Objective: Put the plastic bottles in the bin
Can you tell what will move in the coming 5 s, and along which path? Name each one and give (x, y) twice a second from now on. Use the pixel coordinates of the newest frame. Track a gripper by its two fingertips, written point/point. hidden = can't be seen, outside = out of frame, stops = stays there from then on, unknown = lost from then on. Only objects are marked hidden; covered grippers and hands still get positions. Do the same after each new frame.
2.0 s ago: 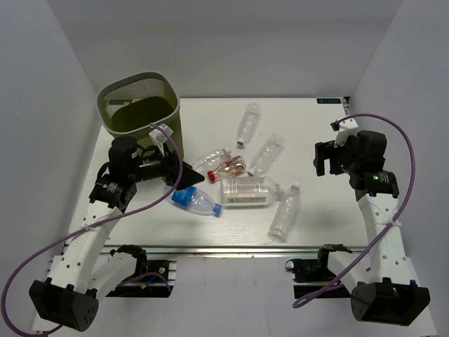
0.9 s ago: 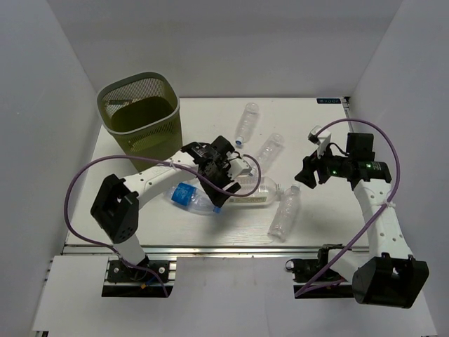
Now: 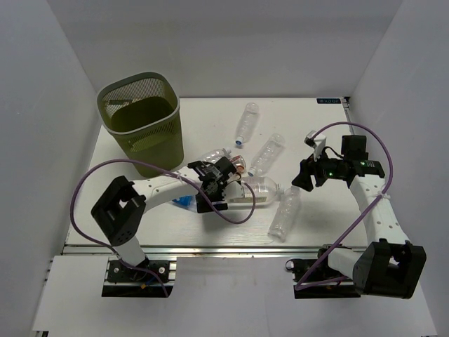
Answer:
blue-label bottle: (193, 199) (186, 207) (205, 160) (145, 79) (145, 123) (146, 141) stops
large white-label bottle: (250, 192) (254, 191) (260, 187) (260, 185) (260, 185) (260, 185) (258, 178) (238, 110) (169, 91) (142, 112) (143, 135)
clear white-capped bottle: (286, 213) (287, 213) (288, 214) (286, 209) (285, 208) (288, 217) (289, 216) (284, 207) (279, 191) (275, 184) (276, 183)
robot's left gripper: (200, 187)/(202, 208) (199, 207)/(200, 214) (228, 141)/(232, 148) (140, 74)/(150, 74) (109, 77)/(137, 73) (165, 95)/(190, 106) (185, 149)/(202, 161) (197, 190)/(210, 198) (202, 209)/(213, 216) (206, 209)/(217, 217) (231, 184)/(246, 195)
robot's right gripper: (292, 182)/(302, 172) (292, 181)/(301, 172) (290, 188)/(297, 170) (291, 186)/(301, 169) (291, 192)/(300, 176) (287, 201)/(291, 183) (283, 199)/(283, 190) (272, 118)/(277, 106) (204, 94)/(208, 81) (176, 107)/(182, 81) (228, 88)/(228, 88)

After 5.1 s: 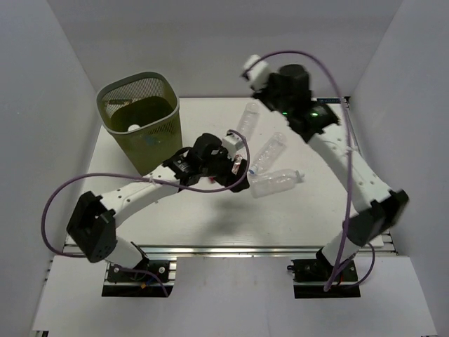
small red-capped bottle: (227, 168) (227, 169) (229, 169) (241, 109) (172, 70) (160, 124) hidden hidden (155, 126) stops
clear white-capped bottle: (276, 183) (278, 189) (279, 196) (281, 200) (280, 198) (279, 195) (281, 192) (259, 131) (208, 85) (149, 96) (154, 109)
robot's left gripper: (232, 174)/(248, 185) (219, 167)/(236, 180) (223, 169)/(233, 177) (233, 112)/(248, 118) (142, 74)/(162, 70) (141, 83)/(170, 82) (194, 143)/(211, 154) (201, 183)/(216, 194) (206, 206)/(220, 216) (209, 216)/(224, 224) (220, 215)/(236, 224)
robot's right gripper: (262, 91)/(263, 89) (291, 169)/(306, 158) (288, 187)/(299, 173) (293, 213)/(293, 189) (291, 206)/(292, 183) (288, 208)/(283, 186) (280, 203)/(275, 183) (273, 157)/(273, 145) (190, 78)/(193, 64) (137, 95)/(140, 80) (141, 104)/(150, 81)

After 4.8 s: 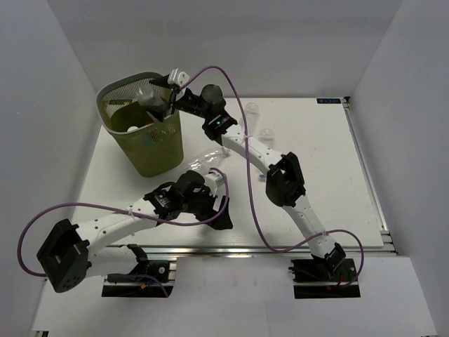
clear white-capped bottle: (154, 104) (152, 120) (151, 124) (151, 124) (151, 124) (151, 124) (151, 124) (151, 124) (151, 124) (151, 124) hidden
clear ribbed bottle: (206, 162) hidden (204, 167) (191, 169) (163, 194) (155, 198) (153, 201) (152, 203) (158, 202) (178, 151) (165, 75)
robot's left gripper: (217, 217)/(232, 226) (228, 178)/(248, 190) (211, 151)/(230, 162) (198, 151)/(215, 163) (200, 156)/(217, 168) (189, 153)/(210, 165) (166, 182)/(185, 196) (150, 185)/(168, 199) (152, 193)/(167, 207) (198, 157)/(208, 166) (160, 73)/(178, 75)
robot's right gripper: (140, 104)/(149, 81) (183, 51)/(183, 51) (296, 121)/(316, 117) (292, 142)/(312, 137) (286, 139)/(304, 136) (280, 141)/(297, 137) (278, 142)/(294, 139) (277, 145)/(293, 142) (277, 145)/(293, 141) (277, 149)/(292, 146) (277, 150)/(290, 146)

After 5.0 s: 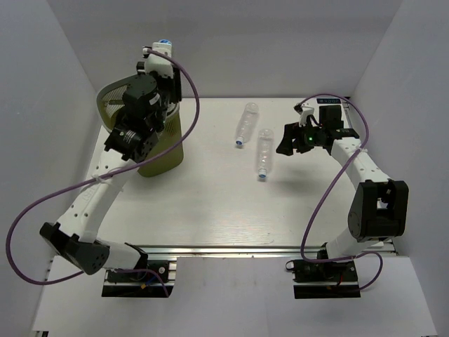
clear ribbed bottle: (163, 74) hidden hidden (150, 134) stops
clear blue-capped bottle: (265, 154) (265, 154) (260, 157) (266, 151) (209, 106) (155, 84) (150, 100) (144, 116) (141, 120) stops
clear blue-capped bottle: (248, 124) (248, 124) (246, 124) (248, 124) (248, 124) (248, 124) (248, 124) (248, 124) hidden (257, 123) (257, 119)
robot's left gripper: (160, 73)/(177, 75) (133, 79)/(161, 76) (170, 115)/(194, 127) (185, 165)/(203, 176) (196, 205)/(211, 212) (202, 212)/(217, 219) (208, 205)/(223, 212) (229, 157)/(247, 167) (243, 121)/(261, 130) (240, 128)/(255, 135) (238, 139)/(246, 143)
robot's right gripper: (276, 150)/(290, 146) (269, 148)/(284, 144) (251, 152)/(269, 150) (259, 151)/(267, 150) (212, 65)/(217, 53) (144, 91)/(149, 78) (143, 100)/(153, 78) (273, 22)/(273, 22) (306, 152)/(326, 150) (308, 164)/(329, 160) (305, 170)/(324, 167)

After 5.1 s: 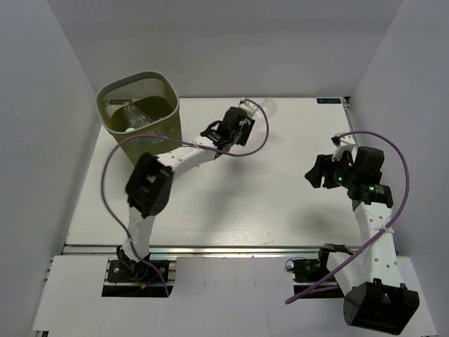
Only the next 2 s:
clear blue-capped bottle: (257, 117) (151, 48) (152, 85) (143, 74) hidden
robot's left gripper: (236, 129)/(246, 134) (137, 89)/(153, 85) (134, 121)/(147, 118) (130, 107)/(144, 103) (125, 112)/(149, 104)
robot's right gripper: (306, 175)/(320, 172) (305, 182)/(310, 181) (305, 182)/(310, 180) (306, 182)/(311, 180) (299, 184)/(318, 178)

